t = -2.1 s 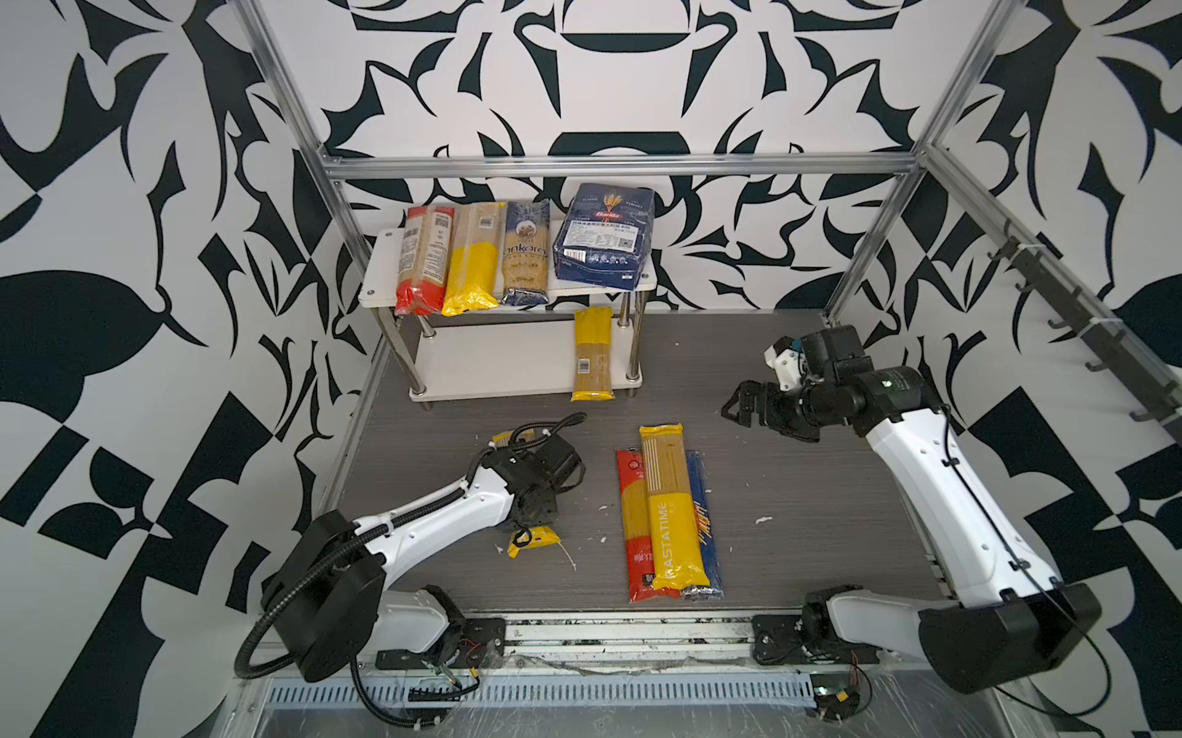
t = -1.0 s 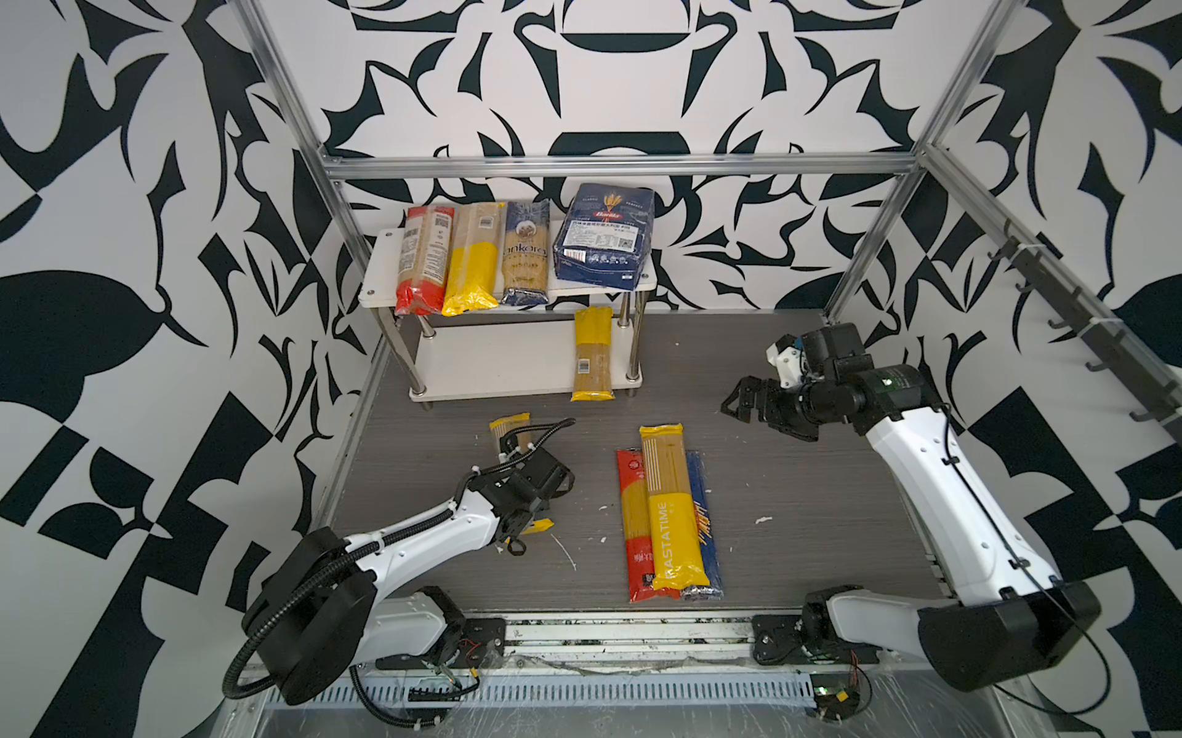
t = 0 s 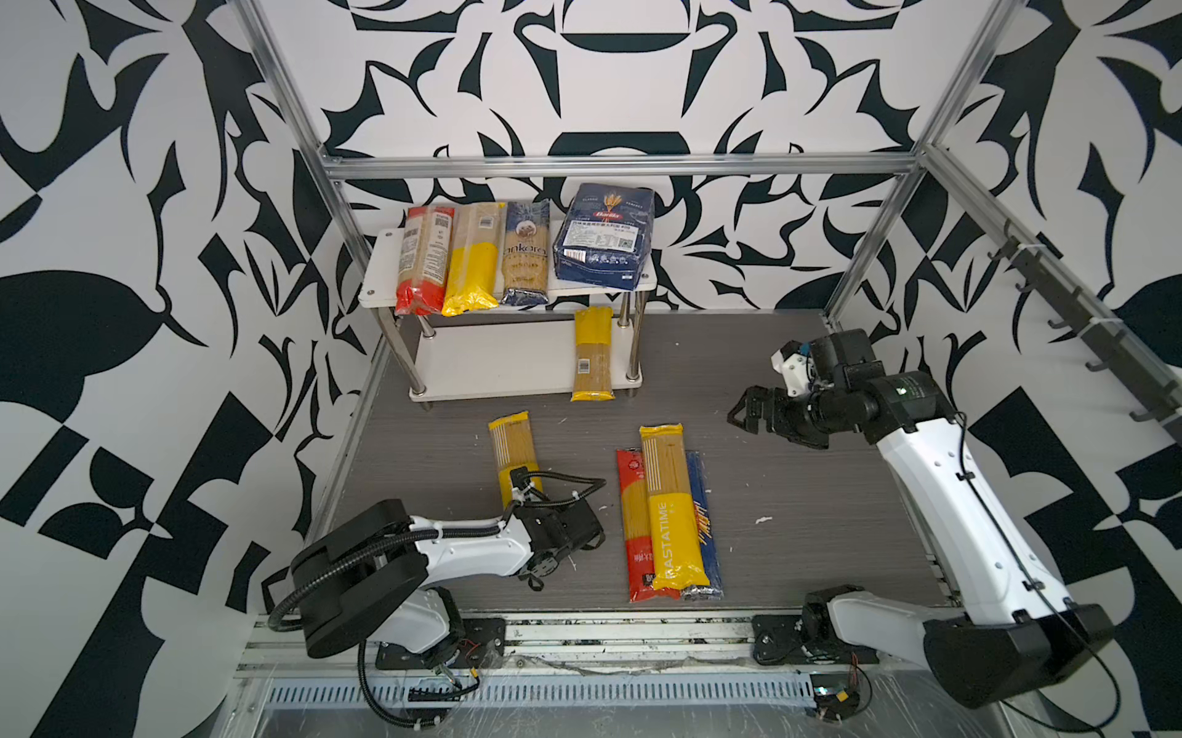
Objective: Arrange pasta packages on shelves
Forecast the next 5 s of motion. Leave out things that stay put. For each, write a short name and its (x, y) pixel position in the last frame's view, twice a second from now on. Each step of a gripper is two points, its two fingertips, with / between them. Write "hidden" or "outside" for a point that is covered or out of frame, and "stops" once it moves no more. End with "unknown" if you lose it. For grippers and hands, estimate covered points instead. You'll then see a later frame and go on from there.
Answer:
yellow spaghetti pack: (523, 476) (519, 472) (515, 489) (500, 491) (504, 463) (512, 437) (517, 410) (523, 382) (528, 354) (539, 355) (549, 357)
left gripper: (519, 518)/(547, 513) (517, 522)/(543, 517) (512, 528)/(537, 522) (491, 522)/(519, 518) (493, 500)/(521, 498) (499, 474)/(526, 474) (504, 441)/(530, 442) (509, 408)/(534, 409) (513, 375)/(537, 376) (524, 372)/(548, 380) (534, 370)/(558, 384)
right gripper: (728, 417)/(750, 430) (731, 421)/(754, 435) (731, 421)/(754, 435) (728, 415)/(750, 430) (724, 411)/(746, 426) (720, 406)/(742, 419) (723, 396)/(744, 408) (725, 386)/(745, 398) (728, 376)/(746, 387) (732, 395)/(751, 407) (736, 415)/(756, 426)

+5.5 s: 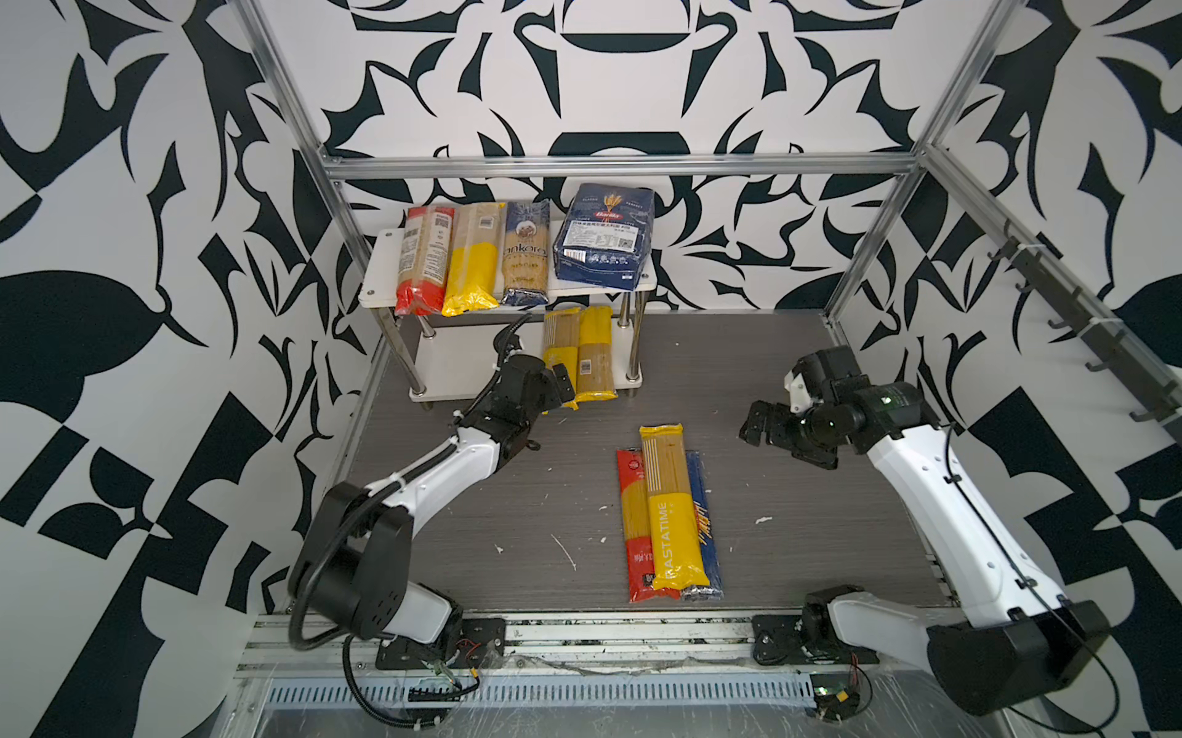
yellow Pastatime spaghetti pack: (670, 506) (670, 506) (670, 506) (669, 504) (665, 500) (649, 478) (608, 438) (555, 397) (529, 370) stops
left gripper: (545, 367)/(569, 387) (510, 414)/(529, 440) (485, 437)/(505, 463) (463, 432)/(484, 458) (445, 413)/(467, 439) (432, 414)/(455, 443) (425, 419)/(451, 448) stops
right gripper: (741, 434)/(761, 445) (682, 493)/(705, 506) (655, 527)/(697, 529) (651, 539)/(690, 537) (658, 535)/(684, 532) (646, 515)/(670, 511) (609, 479)/(630, 472) (556, 435)/(576, 428) (526, 403)/(547, 399) (521, 387)/(544, 387) (514, 368)/(538, 376)

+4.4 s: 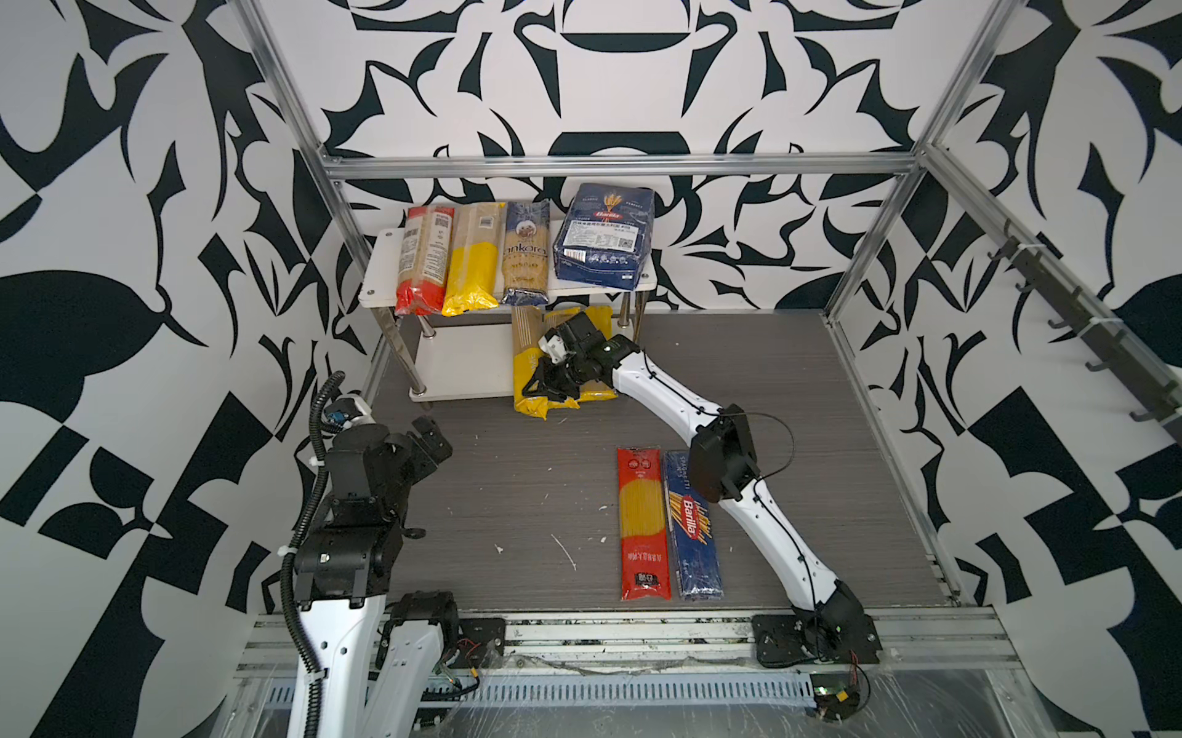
blue Barilla spaghetti pack: (693, 522) (693, 522) (693, 522) (693, 522) (693, 522) (693, 522) (693, 522) (690, 521) (693, 515) (685, 493) (646, 459)
left gripper: (427, 419)/(451, 452) (428, 419)/(452, 452) (430, 423)/(454, 456) (450, 445)/(473, 474) (509, 462)/(526, 494) (564, 466)/(576, 502) (565, 457)/(576, 495) (539, 448)/(551, 486) (517, 432)/(531, 467) (507, 414)/(523, 446) (474, 415)/(493, 446)
right gripper: (523, 391)/(545, 389) (516, 372)/(539, 378) (528, 378)/(549, 387) (577, 439)/(601, 448) (643, 504)/(662, 521) (684, 552)/(706, 572) (674, 566)/(712, 573) (678, 566)/(710, 568) (687, 560)/(712, 558) (685, 542)/(708, 537) (646, 507)/(670, 502)

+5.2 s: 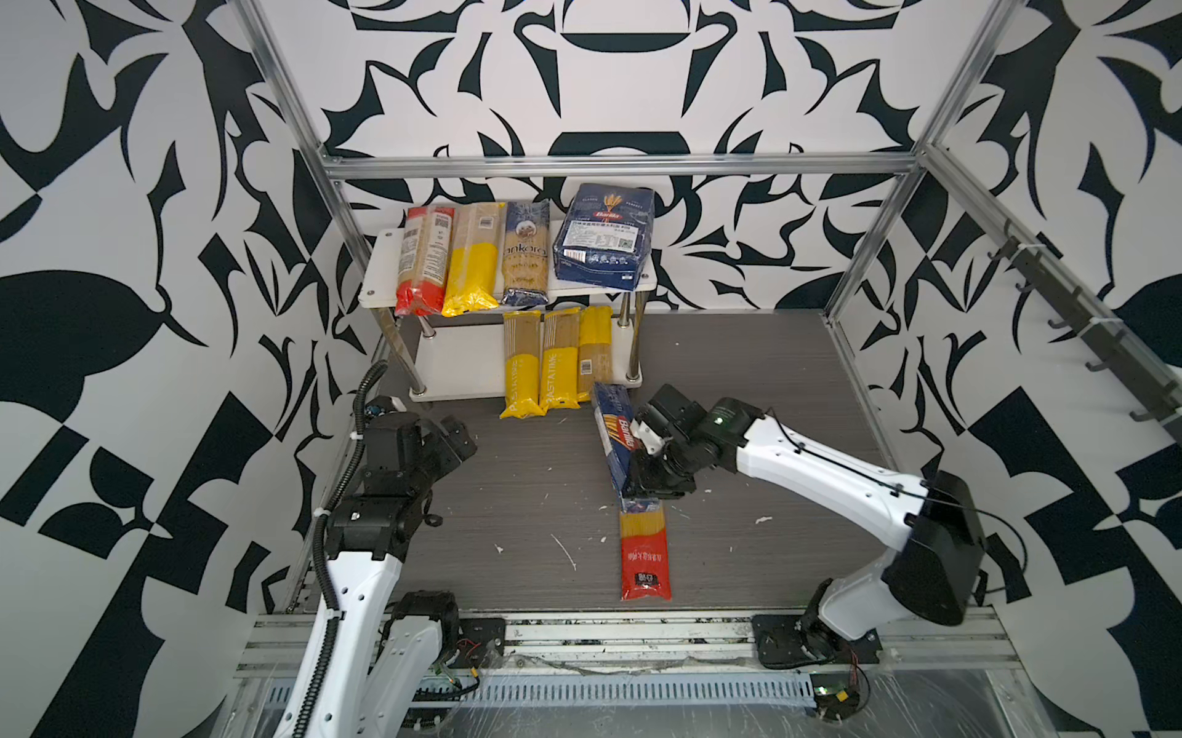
blue Barilla spaghetti pack: (624, 445) (570, 410) (525, 377) (511, 358) (508, 353) (499, 358) (489, 363) stops
left gripper: (454, 419)/(475, 450) (453, 425)/(473, 457) (451, 427)/(471, 459) (445, 424)/(465, 458) (446, 424)/(466, 459) (449, 424)/(469, 457) (451, 423)/(472, 455) (492, 458)/(517, 482) (557, 517)/(591, 529) (622, 576)/(665, 576) (626, 569)/(665, 568)
right gripper: (624, 489)/(648, 485) (570, 452)/(593, 446) (527, 416)/(550, 409) (509, 395)/(533, 390) (505, 387)/(529, 386) (507, 387)/(531, 390) (509, 387)/(533, 393) (561, 413)/(584, 425) (647, 457)/(668, 475) (733, 500)/(752, 526) (740, 504)/(758, 532)

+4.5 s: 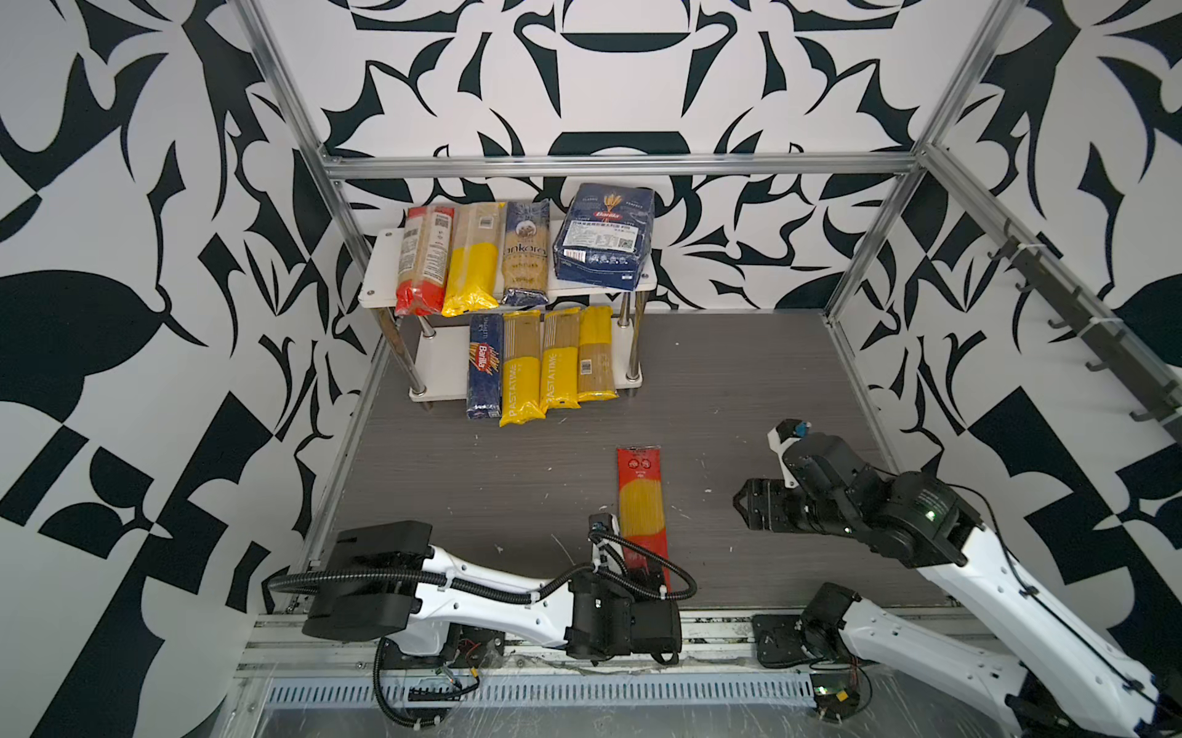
red spaghetti pack with clear window: (643, 522) (643, 521) (644, 519) (643, 515) (639, 506) (598, 474) stops
left gripper: (622, 576)/(665, 576) (626, 569)/(665, 568) (630, 561)/(665, 560) (630, 552)/(663, 550) (626, 539)/(658, 537) (584, 506)/(617, 506) (565, 515)/(597, 521) (559, 520)/(590, 528) (558, 517)/(590, 525) (562, 512)/(593, 520) (571, 508)/(602, 514)
right gripper: (733, 500)/(752, 526) (740, 504)/(758, 532) (746, 509)/(764, 537) (749, 509)/(768, 538) (748, 504)/(766, 533) (735, 489)/(754, 518) (730, 479)/(746, 504) (727, 476)/(743, 499) (716, 469)/(734, 491) (704, 454)/(721, 472) (700, 443)/(717, 459)

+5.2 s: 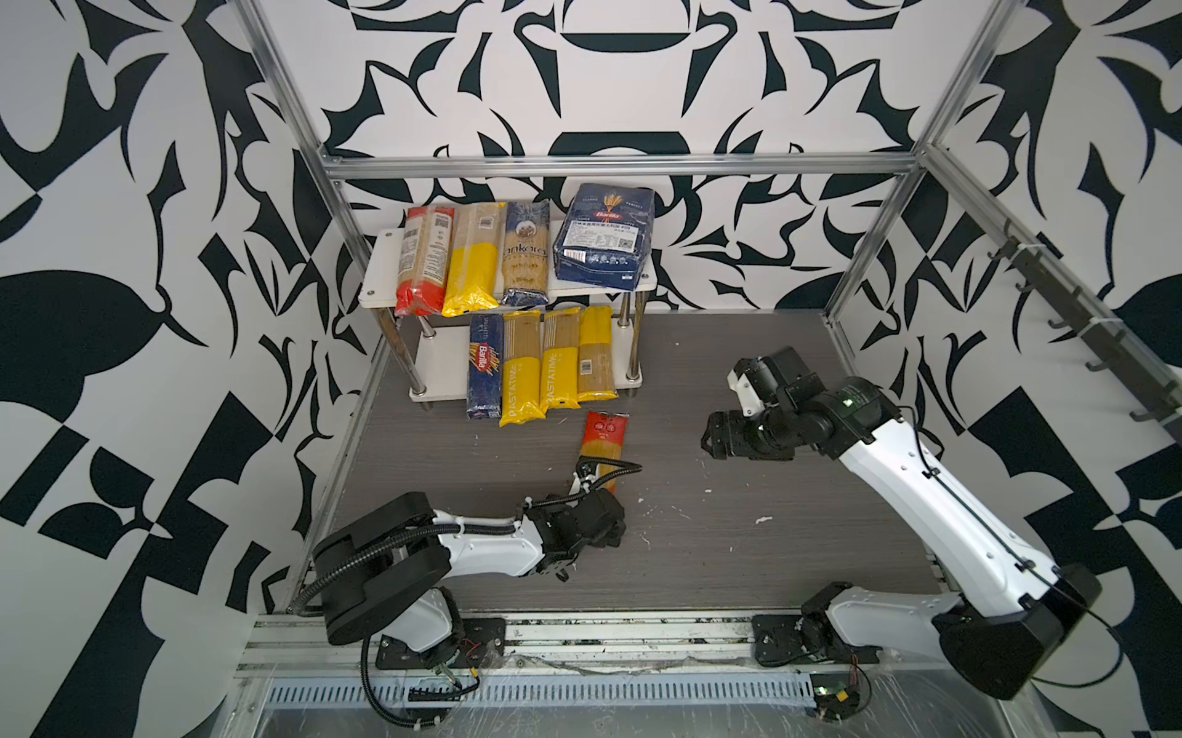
red spaghetti pack with clear window: (597, 476) (619, 489) (599, 501) (565, 499) (558, 485) (553, 461) (517, 425) (486, 390) (460, 366) (452, 361) (449, 360)
left gripper: (576, 506)/(608, 509) (602, 531)/(632, 531) (585, 545)/(615, 545) (549, 539)/(579, 541) (538, 525)/(568, 528) (533, 503)/(563, 507) (502, 464)/(532, 465) (471, 417)/(501, 417) (445, 381)/(471, 383) (437, 372)/(463, 375) (435, 368)/(460, 373)
right gripper: (702, 441)/(718, 458) (706, 437)/(724, 454) (706, 439)/(724, 455) (708, 433)/(727, 450) (702, 424)/(722, 439) (700, 420)/(720, 434) (697, 410)/(717, 425) (699, 387)/(720, 400) (710, 364)/(731, 376) (717, 360)/(736, 371) (721, 360)/(740, 371)

